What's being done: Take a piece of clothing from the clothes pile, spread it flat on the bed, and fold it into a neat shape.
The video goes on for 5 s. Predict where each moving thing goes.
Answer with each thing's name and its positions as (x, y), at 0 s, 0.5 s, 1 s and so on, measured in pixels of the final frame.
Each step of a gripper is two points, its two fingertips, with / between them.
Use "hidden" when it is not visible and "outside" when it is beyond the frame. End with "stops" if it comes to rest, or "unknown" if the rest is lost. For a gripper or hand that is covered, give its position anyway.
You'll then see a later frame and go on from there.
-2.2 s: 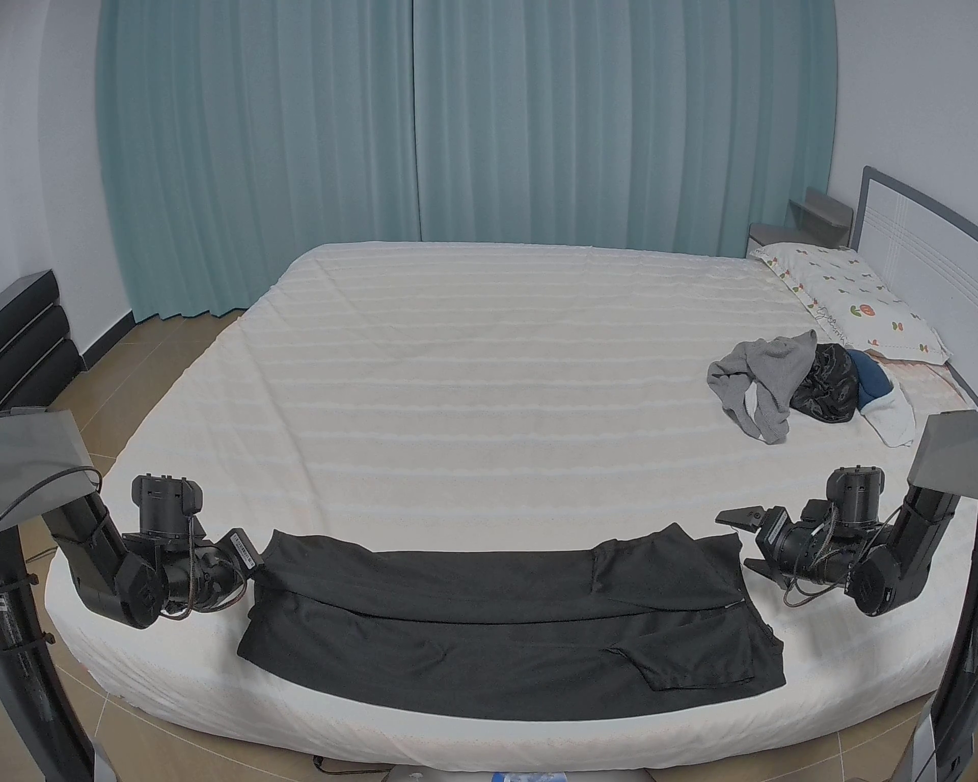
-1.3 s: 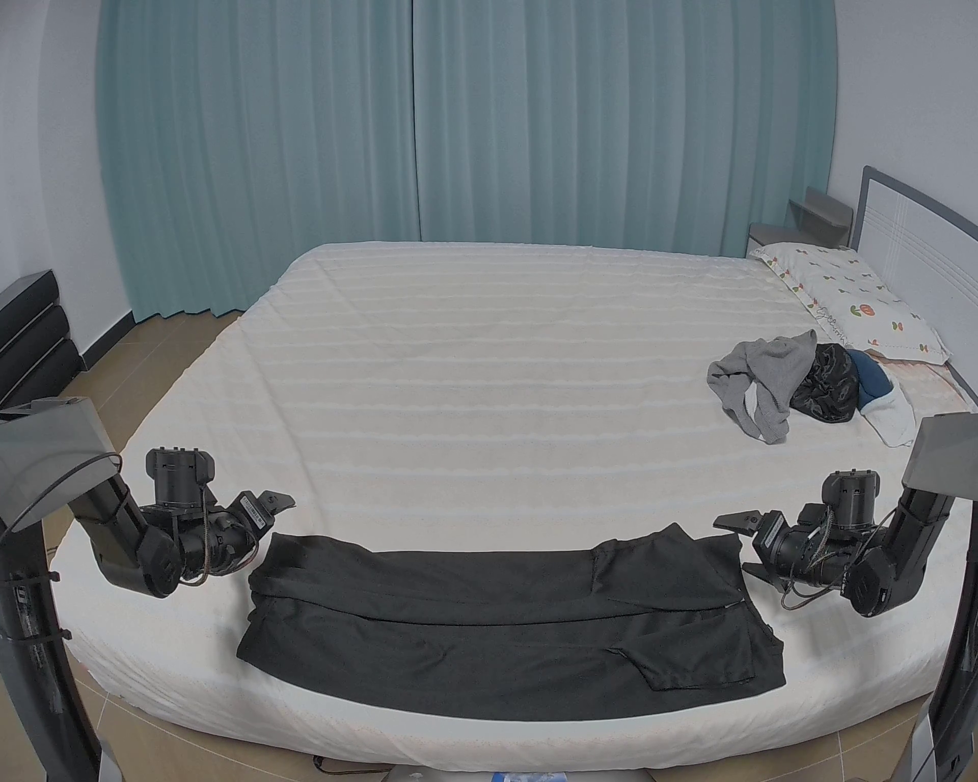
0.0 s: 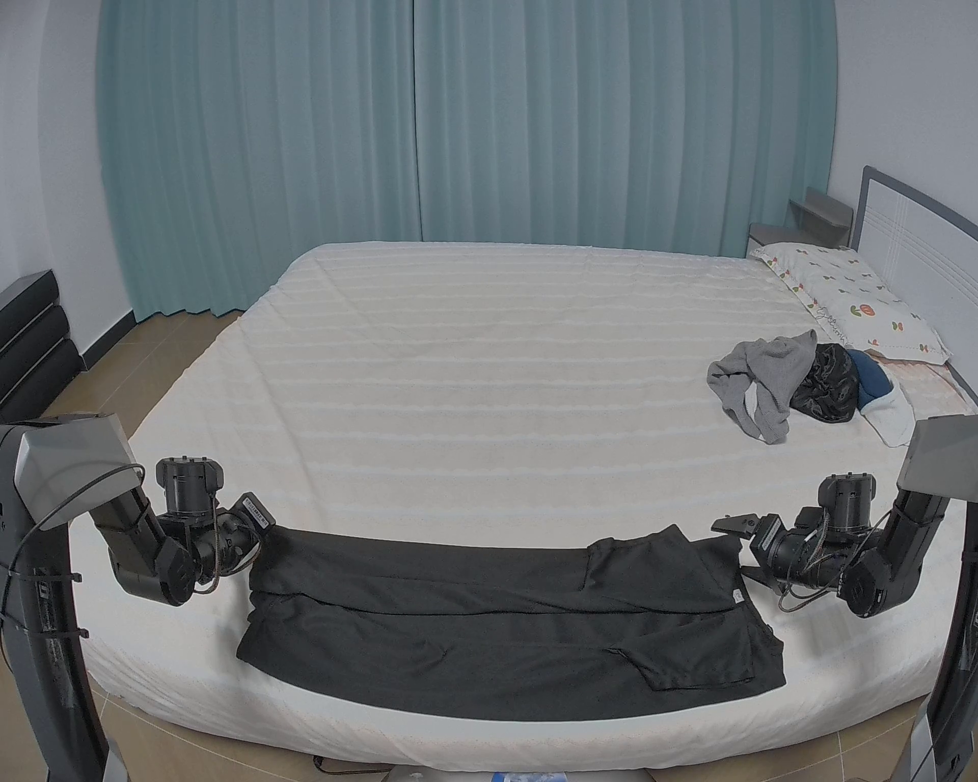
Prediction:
robot's left gripper: (264, 524)/(266, 522) (250, 542)/(284, 507) (239, 547)/(273, 501) (238, 548)/(271, 501) (238, 552)/(272, 506) (238, 554)/(272, 508) (259, 547)/(295, 502) (272, 542)/(304, 504) (272, 526)/(274, 524) stops
robot's right gripper: (716, 524)/(743, 566) (718, 515)/(745, 558) (709, 537)/(739, 576) (698, 562)/(733, 594) (722, 584)/(725, 586) (738, 585)/(740, 586) (736, 592)/(738, 594) (724, 554)/(760, 581) (739, 510)/(767, 548) (725, 515)/(753, 552) (735, 530)/(736, 533)

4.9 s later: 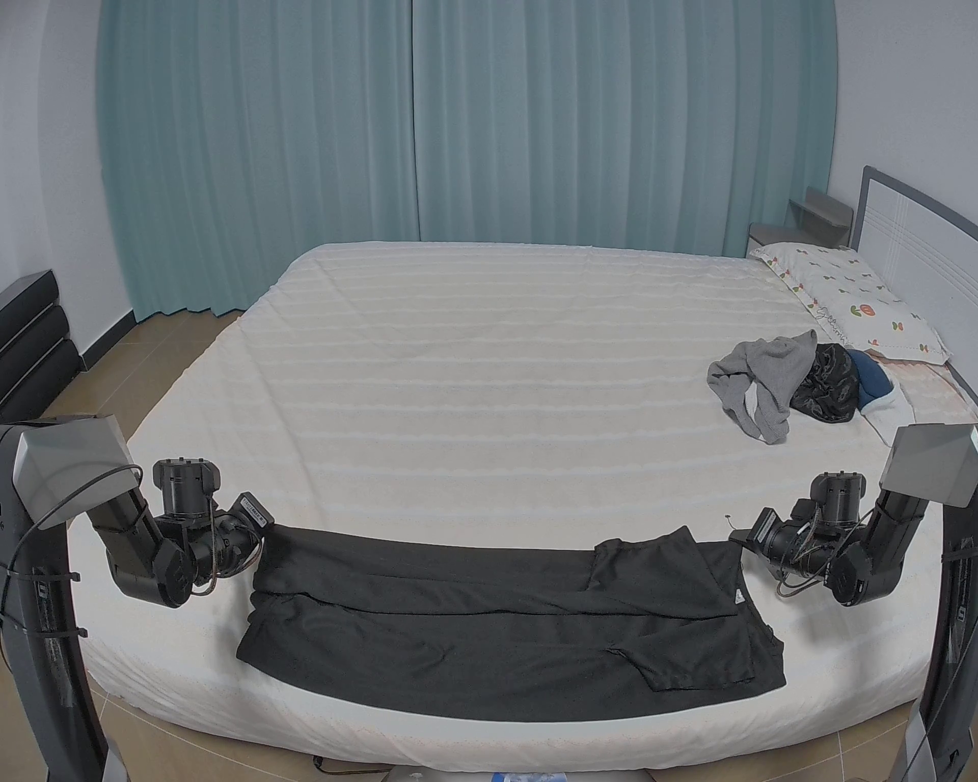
black trousers: (516, 625) (516, 625) (516, 622) (516, 611) (515, 581) stops
robot's left gripper: (267, 525)/(269, 523) (267, 527)/(270, 524) (250, 552)/(285, 507) (236, 564)/(270, 517) (240, 604)/(279, 559) (252, 602)/(273, 580) (251, 607)/(254, 605) (245, 614)/(248, 612) (211, 604)/(259, 567) (243, 551)/(288, 514) (263, 554)/(315, 535)
robot's right gripper: (734, 533)/(735, 535) (737, 525)/(739, 527) (732, 500)/(754, 544) stops

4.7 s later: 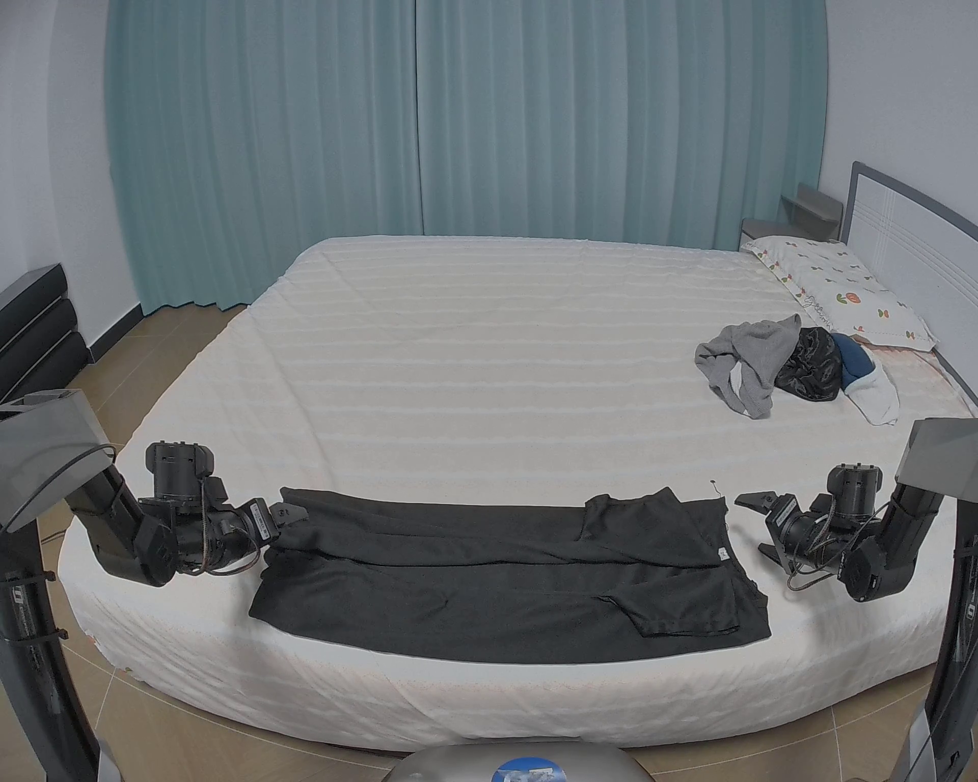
black trousers: (515, 579) (515, 579) (515, 579) (515, 579) (515, 579) (515, 579) (516, 569) (512, 551) (483, 553) (446, 557) (411, 561)
robot's left gripper: (254, 544)/(304, 517) (267, 553)/(319, 534) (269, 551)/(324, 534) (293, 547)/(297, 546) (289, 537)/(292, 536) (290, 532)/(293, 530) (291, 525)/(294, 524) (304, 512)/(307, 510) (313, 498)/(316, 496) (347, 486)/(351, 484) (404, 486)/(408, 484)

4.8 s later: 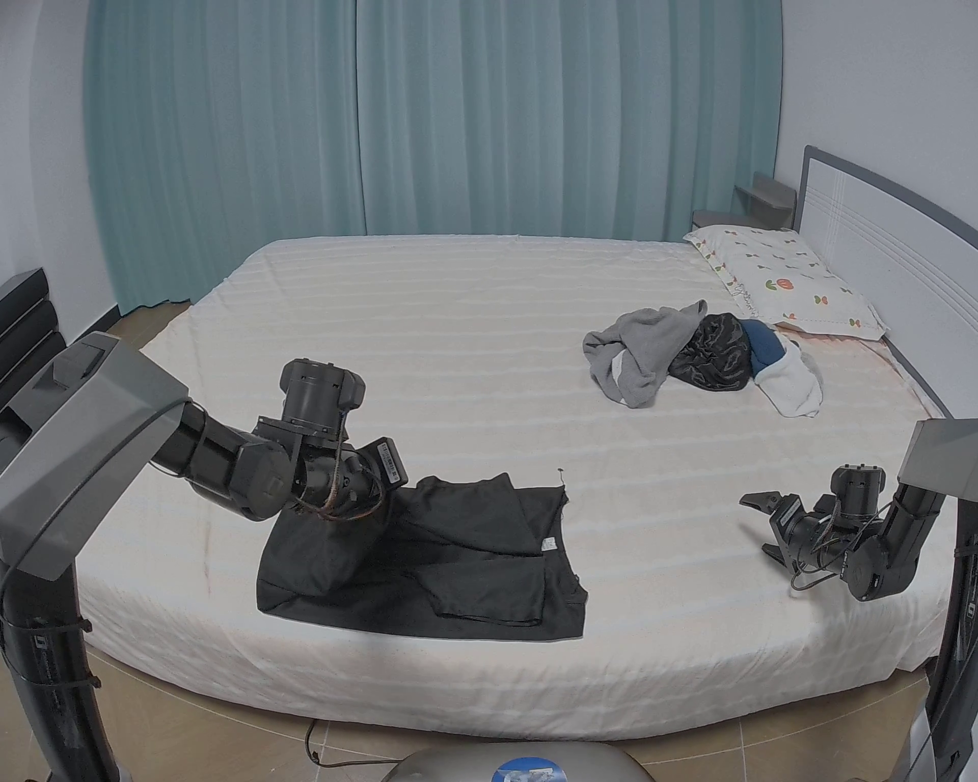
black trousers: (420, 559) (392, 566) (377, 570) (386, 571) (404, 570) (422, 568) (491, 567) (518, 576) stops
robot's left gripper: (387, 484)/(391, 482) (433, 493)/(437, 491) (432, 514)/(487, 492) (399, 500)/(456, 451) (332, 540)/(363, 475) (283, 563)/(303, 496) (281, 565)/(300, 498) (281, 569)/(300, 502) stops
robot's right gripper: (745, 499)/(766, 545) (745, 499)/(766, 545) (745, 500)/(766, 546) (743, 501)/(764, 547) (738, 507)/(760, 552) (708, 516)/(738, 558) (618, 538)/(668, 567) (567, 535)/(630, 560) (560, 557)/(627, 570) (616, 584)/(684, 586) (641, 589)/(709, 586)

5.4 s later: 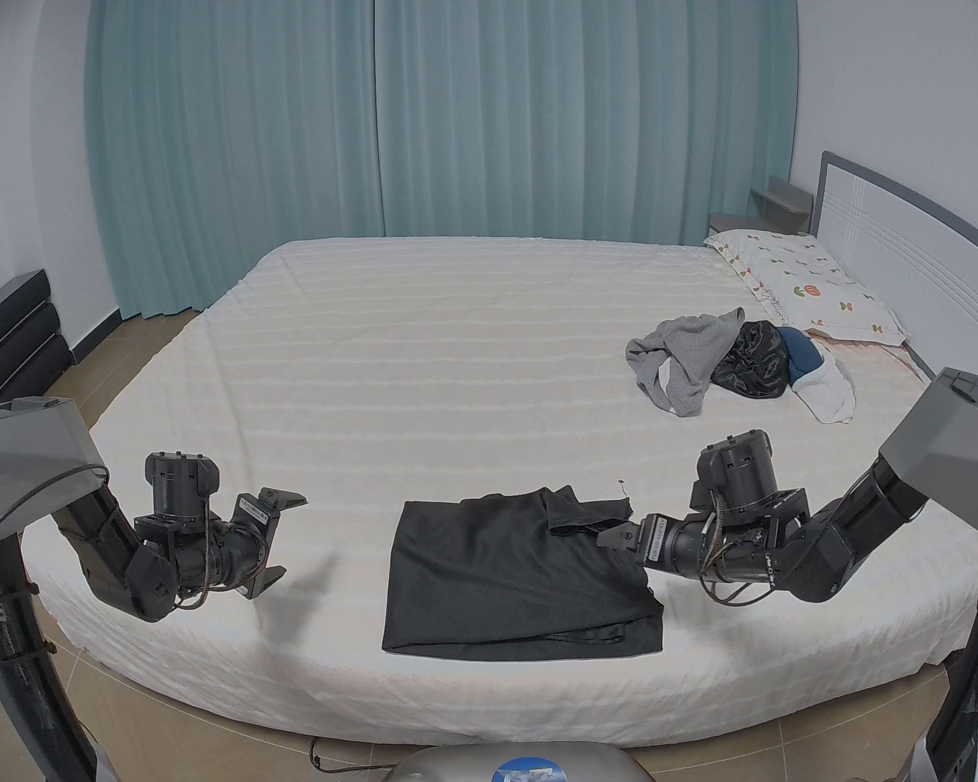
robot's right gripper: (604, 537)/(667, 555) (519, 526)/(582, 549) (487, 510)/(548, 533) (557, 465)/(611, 491) (602, 473)/(650, 503) (618, 525)/(659, 554) (608, 558)/(652, 582) (612, 574)/(647, 590) (641, 589)/(644, 590) (659, 604)/(661, 605) (637, 592)/(684, 598)

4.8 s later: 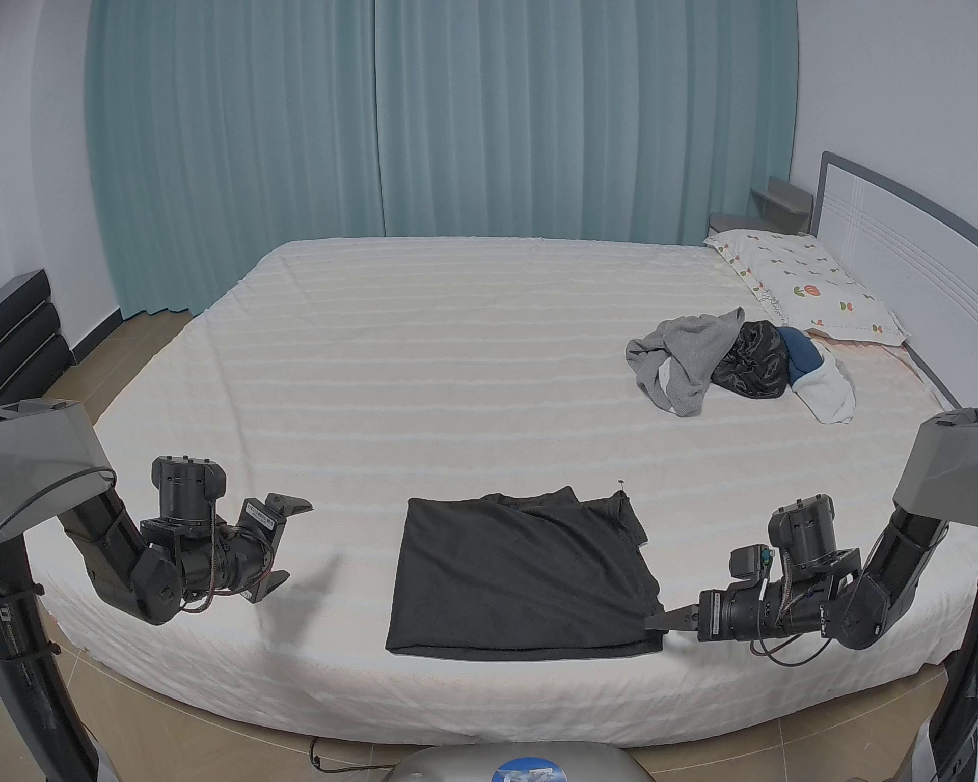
robot's right gripper: (649, 619)/(678, 620) (627, 530)/(670, 550) (581, 479)/(624, 505) (607, 497)/(610, 499) (626, 496)/(628, 498) (632, 494)/(642, 501) (624, 482)/(663, 517) (630, 580)/(674, 605) (650, 613)/(656, 615) (668, 621)/(671, 622) (651, 611)/(696, 619)

